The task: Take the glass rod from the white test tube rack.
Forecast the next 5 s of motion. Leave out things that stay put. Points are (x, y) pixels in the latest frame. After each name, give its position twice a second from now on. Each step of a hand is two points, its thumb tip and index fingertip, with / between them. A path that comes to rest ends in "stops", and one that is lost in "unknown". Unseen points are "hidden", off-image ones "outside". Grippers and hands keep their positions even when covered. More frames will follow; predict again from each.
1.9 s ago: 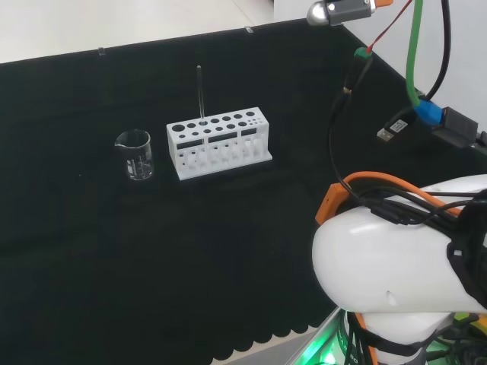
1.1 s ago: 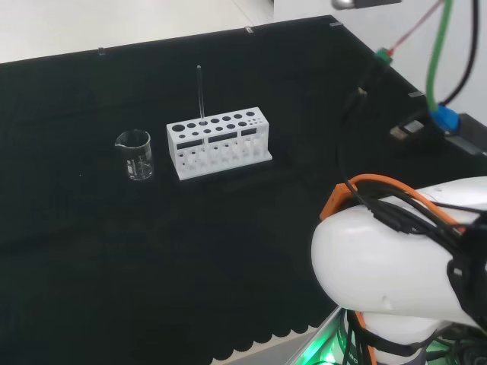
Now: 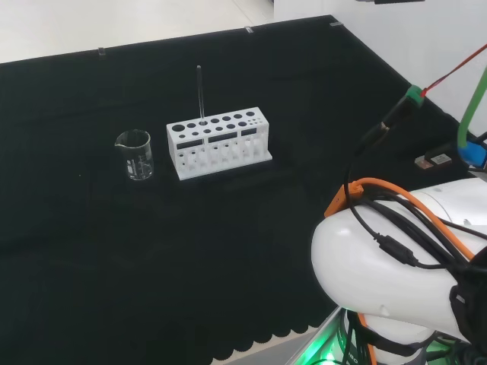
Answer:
five-fingered robot hand: outside outside outside outside outside outside (228, 7)/(224, 2) (220, 12)/(217, 7) (213, 18)/(212, 12) (207, 27)/(207, 20) (200, 39)/(201, 31)

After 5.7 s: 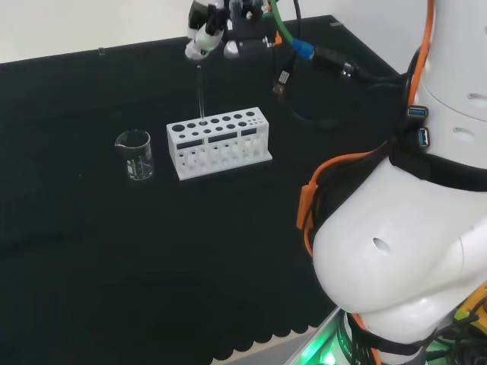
glass rod: (202, 110) (202, 110) (202, 110) (202, 110) (203, 110) (205, 111) (205, 111) (206, 109) (205, 104) (202, 96) (201, 88)
five-fingered robot hand: (191, 55)/(193, 46) (191, 65)/(192, 56) (192, 73)/(193, 65) (195, 73)/(196, 65) (197, 76)/(198, 69) (202, 83)/(202, 76) (202, 84)/(203, 77) (204, 80)/(205, 74) (203, 74)/(205, 68) (199, 65)/(201, 60) (198, 56)/(200, 51)

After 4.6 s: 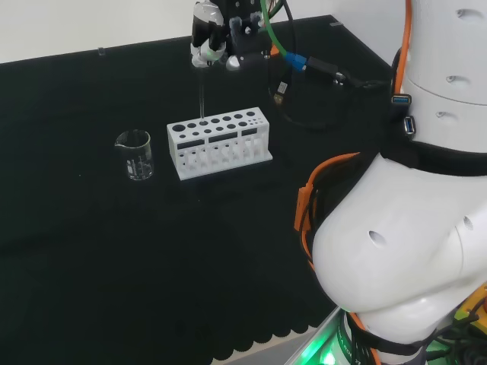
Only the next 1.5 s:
glass rod: (202, 94) (201, 87) (202, 80) (201, 68)
five-fingered robot hand: (199, 63)/(200, 58) (198, 54)/(200, 49) (200, 47)/(201, 42) (199, 34)/(200, 29)

